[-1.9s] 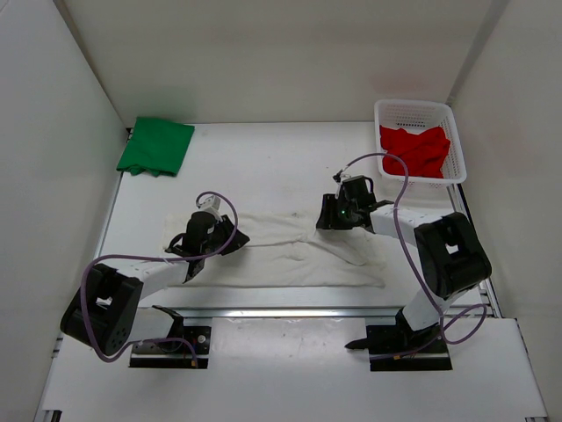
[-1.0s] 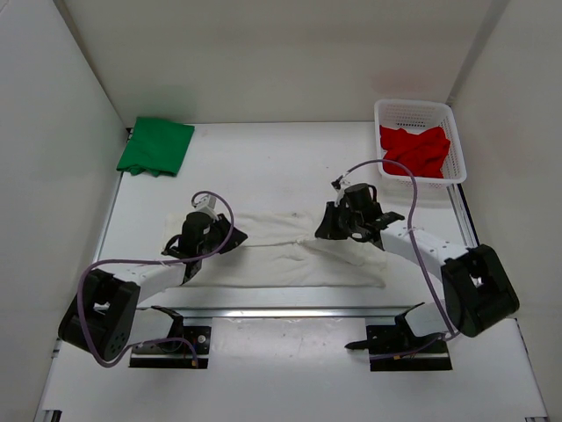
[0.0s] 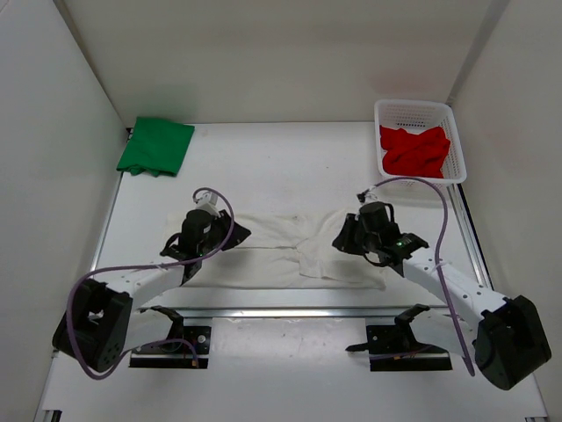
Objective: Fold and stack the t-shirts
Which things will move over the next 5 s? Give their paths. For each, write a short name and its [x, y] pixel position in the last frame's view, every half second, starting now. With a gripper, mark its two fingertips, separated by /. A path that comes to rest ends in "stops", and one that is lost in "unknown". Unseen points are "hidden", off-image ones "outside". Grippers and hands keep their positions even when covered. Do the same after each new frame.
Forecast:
white t-shirt: [276, 250] [276, 250] [276, 250] [276, 250] [276, 250] [276, 250] [275, 249] [252, 202] stops
robot's left gripper: [247, 232]/[249, 231] [235, 243]/[237, 241] [250, 213]/[252, 211] [237, 224]/[238, 222] [222, 230]/[224, 229] [246, 226]/[248, 225] [258, 241]/[261, 240] [247, 237]/[251, 235] [240, 236]/[244, 234] [237, 233]/[241, 231] [235, 232]/[240, 230]
robot's right gripper: [332, 244]/[336, 245] [360, 255]/[368, 259] [364, 214]/[372, 220] [366, 210]/[367, 211] [371, 215]/[375, 218] [360, 207]/[362, 209] [329, 234]/[330, 234] [288, 155]/[291, 156] [267, 123]/[270, 123] [298, 206]/[310, 202] [265, 242]/[275, 243]

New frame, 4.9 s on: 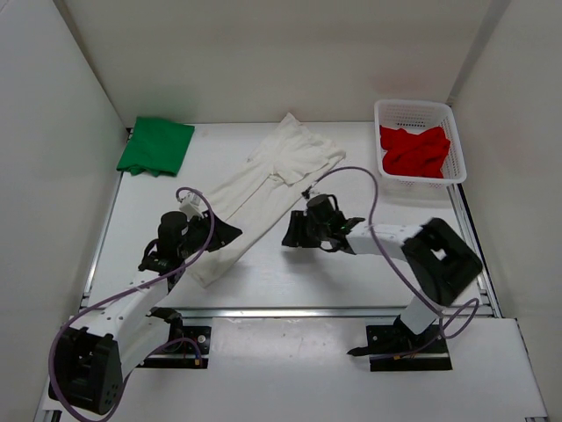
white t-shirt: [252, 201] [254, 202] [287, 212] [292, 214] [292, 214] [292, 214] [292, 214] [293, 213] [296, 205] [300, 192] [301, 189]
robot's left gripper: [236, 232]/[240, 230] [234, 232]/[238, 231] [248, 244]/[252, 243] [240, 262]/[247, 261] [231, 270]/[239, 270] [231, 274]/[241, 274] [236, 279]/[248, 279] [245, 285]/[245, 285] [246, 268]/[246, 268] [268, 191]/[268, 191] [265, 184]/[266, 183]
robot's right gripper: [283, 242]/[294, 242] [251, 241]/[256, 242] [318, 238]/[322, 240] [323, 267]/[330, 268] [320, 281]/[322, 281] [316, 301]/[320, 300] [322, 292]/[333, 294] [319, 303]/[321, 303] [328, 271]/[329, 272] [341, 211]/[343, 211] [339, 191]/[341, 192]

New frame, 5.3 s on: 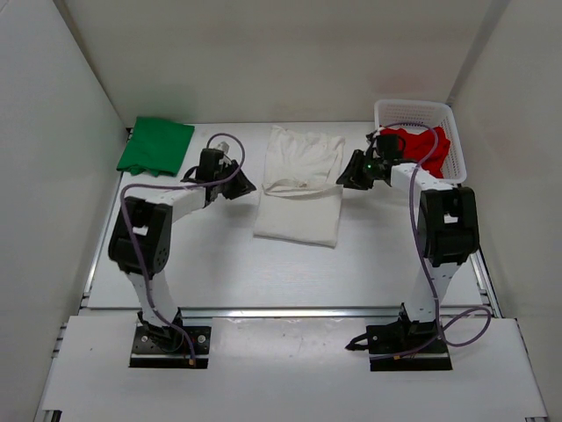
white t-shirt: [301, 186] [301, 186] [287, 211] [286, 212] [286, 212] [286, 212] [286, 212] [286, 212] [287, 217] [288, 224] [289, 206]
robot's left gripper: [251, 190]/[256, 188] [268, 222]/[270, 221] [253, 260]/[255, 259] [261, 216]/[264, 215] [243, 215]/[247, 212] [234, 255]/[244, 253] [237, 266]/[248, 264] [245, 268]/[249, 267] [247, 270]/[247, 270] [239, 263]/[239, 263] [247, 185]/[247, 185]
robot's right gripper: [337, 182]/[343, 185] [321, 228]/[322, 228] [325, 259]/[327, 259] [307, 216]/[308, 216] [312, 214]/[314, 215] [315, 242]/[325, 244] [325, 269]/[335, 272] [323, 267]/[329, 269] [322, 275]/[323, 275] [324, 268]/[325, 268] [333, 185]/[334, 186]

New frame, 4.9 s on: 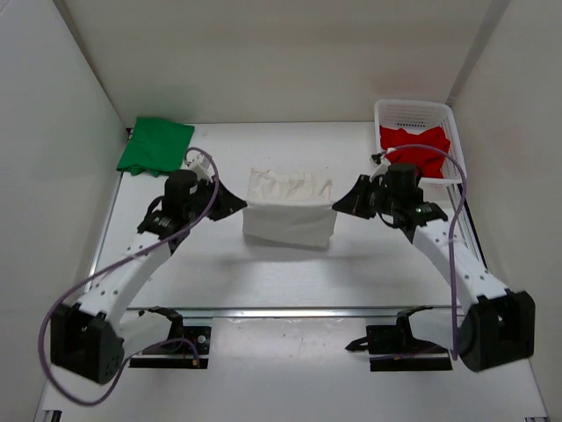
white t-shirt: [289, 207] [289, 202] [290, 198] [290, 198] [290, 198] [288, 199] [288, 199] [288, 199] [301, 183] [194, 158] [159, 156]
robot's left gripper: [244, 203]/[244, 203] [247, 170]/[249, 168] [264, 167]/[270, 164] [256, 224]/[260, 222] [270, 168]/[273, 166] [246, 176]/[250, 172] [230, 177]/[243, 168] [252, 199]/[266, 193] [288, 165]/[289, 164] [166, 123]/[169, 117] [144, 185]/[145, 163]
robot's right gripper: [334, 206]/[336, 207] [326, 162]/[329, 164] [321, 172]/[323, 173] [320, 221]/[321, 222] [311, 176]/[313, 177] [315, 178]/[316, 179] [299, 165]/[312, 171] [311, 171]/[325, 175] [328, 187]/[340, 193] [323, 191]/[335, 197] [311, 199]/[323, 203]

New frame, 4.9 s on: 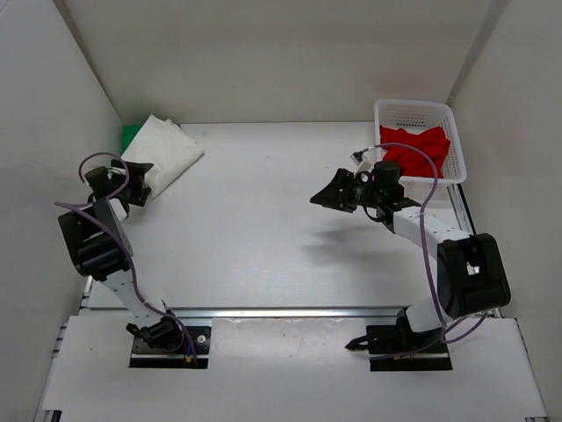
robot's left gripper: [149, 186]/[150, 165] [161, 173]/[171, 153] [277, 202]/[298, 203] [243, 186]/[265, 183] [243, 185]/[266, 183] [260, 187]/[285, 193] [261, 185]/[285, 191] [253, 183]/[277, 185] [243, 183]/[261, 181] [255, 183]/[279, 186] [260, 180]/[267, 180]
robot's right gripper: [311, 199]/[323, 203] [320, 189]/[322, 189] [386, 141]/[387, 142] [354, 176]/[356, 176] [342, 168]/[349, 168] [321, 183]/[333, 182] [320, 181]/[339, 179] [315, 184]/[345, 181] [320, 174]/[335, 173] [306, 187]/[335, 178] [303, 176]/[330, 169]

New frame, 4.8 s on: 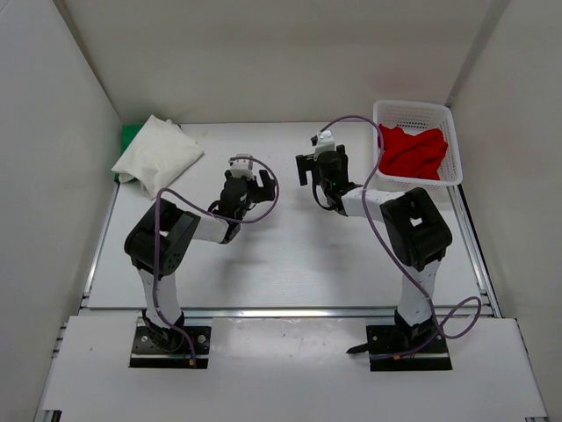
red t-shirt: [412, 153] [412, 153] [412, 153] [412, 153] [412, 153] [412, 153] [412, 153] [394, 138] [362, 109] [319, 173] [283, 239]
robot's left gripper: [252, 180]/[273, 180] [260, 179]/[264, 179] [264, 181]/[268, 181] [252, 180]/[265, 179] [251, 179]/[263, 178] [251, 179]/[264, 178] [250, 179]/[263, 177] [250, 181]/[263, 179] [239, 172]/[249, 167] [188, 179]/[197, 172] [212, 213]/[225, 208]
robot's right gripper: [304, 169]/[333, 163] [309, 177]/[313, 176] [337, 135]/[347, 134] [416, 145]/[431, 151] [421, 154]/[427, 156] [424, 132]/[434, 137] [419, 156]/[430, 162] [419, 138]/[422, 139] [391, 28]/[394, 28] [354, 98]/[355, 98] [321, 125]/[330, 130]

